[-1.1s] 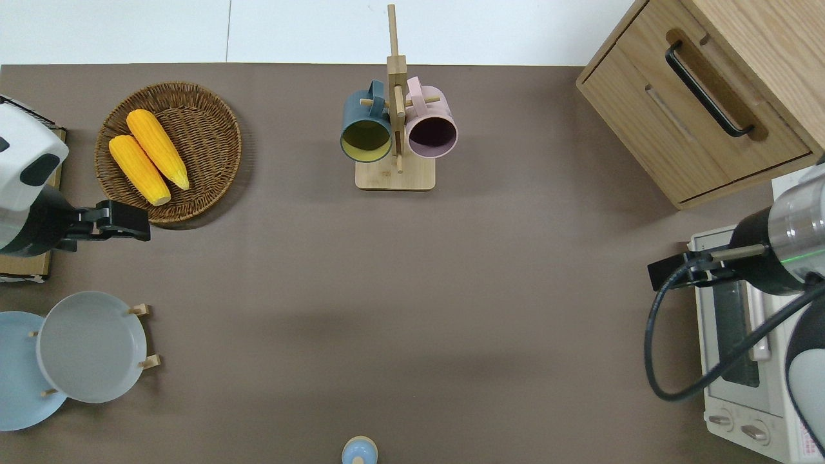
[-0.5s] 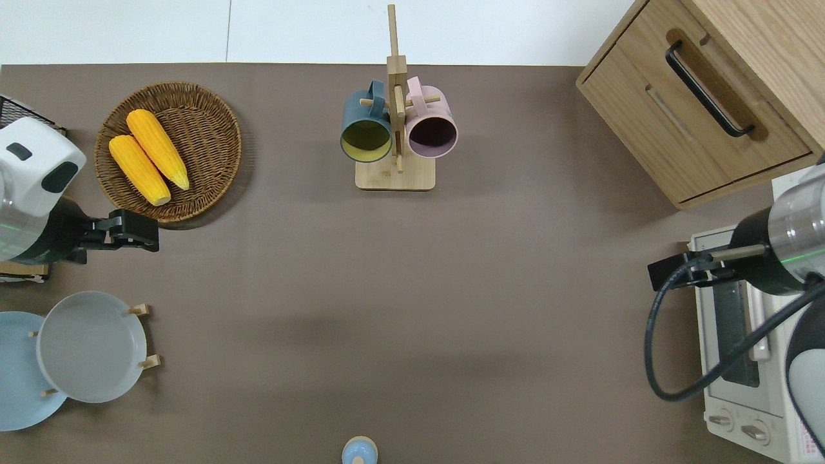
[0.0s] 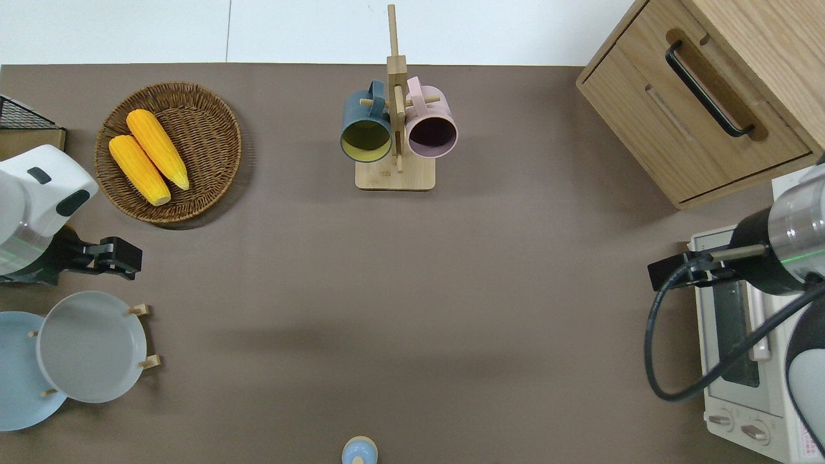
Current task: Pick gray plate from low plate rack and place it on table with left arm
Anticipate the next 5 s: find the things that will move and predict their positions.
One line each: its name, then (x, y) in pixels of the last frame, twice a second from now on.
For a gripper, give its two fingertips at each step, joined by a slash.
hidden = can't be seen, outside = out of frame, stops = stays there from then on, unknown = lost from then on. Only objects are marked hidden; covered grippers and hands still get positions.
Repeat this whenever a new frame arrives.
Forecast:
gray plate: (91, 347) (91, 347) (91, 347) (91, 347) (91, 347) (86, 347) (85, 343) (147, 339) (203, 338) (249, 339) (258, 341)
robot's left gripper: (130, 273)/(59, 279) (90, 306)/(17, 305) (78, 322)/(7, 318) (77, 338)/(13, 334) (58, 341)/(41, 340) (55, 339)/(45, 338) (30, 333)/(18, 332) (108, 330)/(98, 329) (171, 325)/(164, 325) (217, 334)/(210, 334) (227, 338)/(207, 340)

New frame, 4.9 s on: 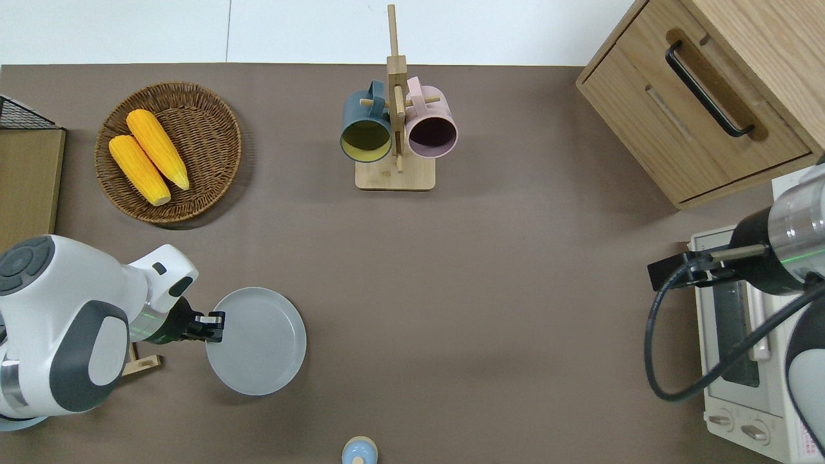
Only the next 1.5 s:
robot's left gripper: (222, 337)/(210, 339) (236, 332)/(192, 338) (209, 305)/(157, 308) (169, 268)/(108, 271)

